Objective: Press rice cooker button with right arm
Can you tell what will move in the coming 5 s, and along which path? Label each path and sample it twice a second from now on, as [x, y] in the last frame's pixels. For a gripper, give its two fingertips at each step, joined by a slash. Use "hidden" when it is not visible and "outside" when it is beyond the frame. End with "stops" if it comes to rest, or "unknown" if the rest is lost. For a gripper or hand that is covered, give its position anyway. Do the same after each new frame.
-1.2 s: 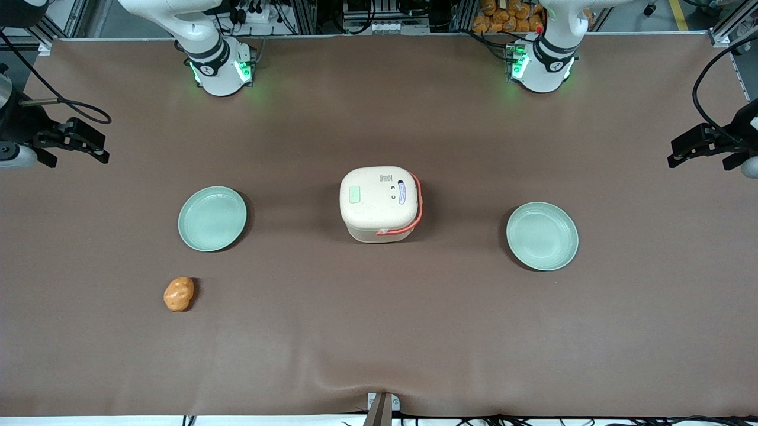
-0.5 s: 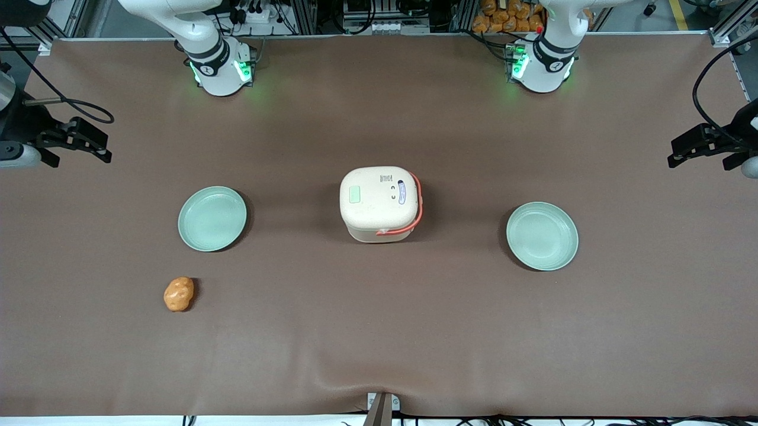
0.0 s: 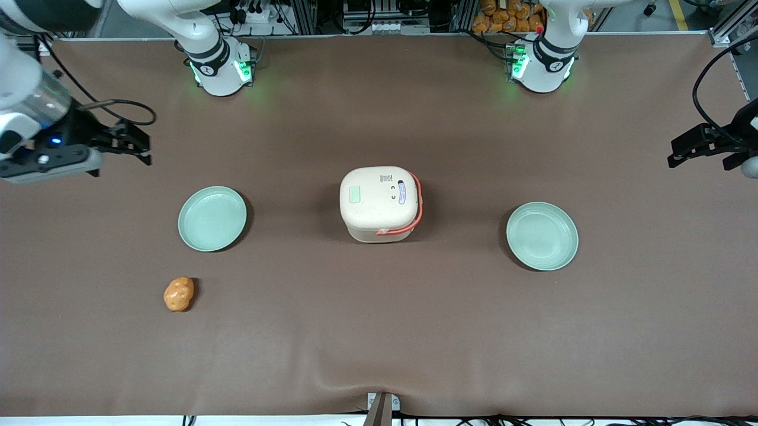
gripper: [101, 172]/[149, 162] [198, 169]/[243, 160] [288, 172]/[306, 169] [328, 178]/[330, 177] [339, 184]/[340, 184] [346, 196]/[348, 196] [349, 196]/[350, 196] stops

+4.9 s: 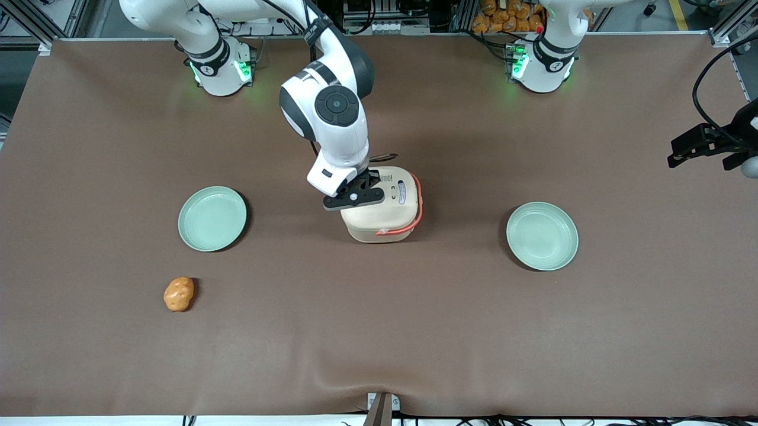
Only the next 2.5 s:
white rice cooker lid: [379, 198] [388, 186] [412, 180] stops
gripper: [354, 196]/[355, 196] [330, 183]/[340, 182] [227, 162]/[271, 157] [77, 148]/[130, 143] [5, 143]/[62, 140] [25, 142]/[76, 138]

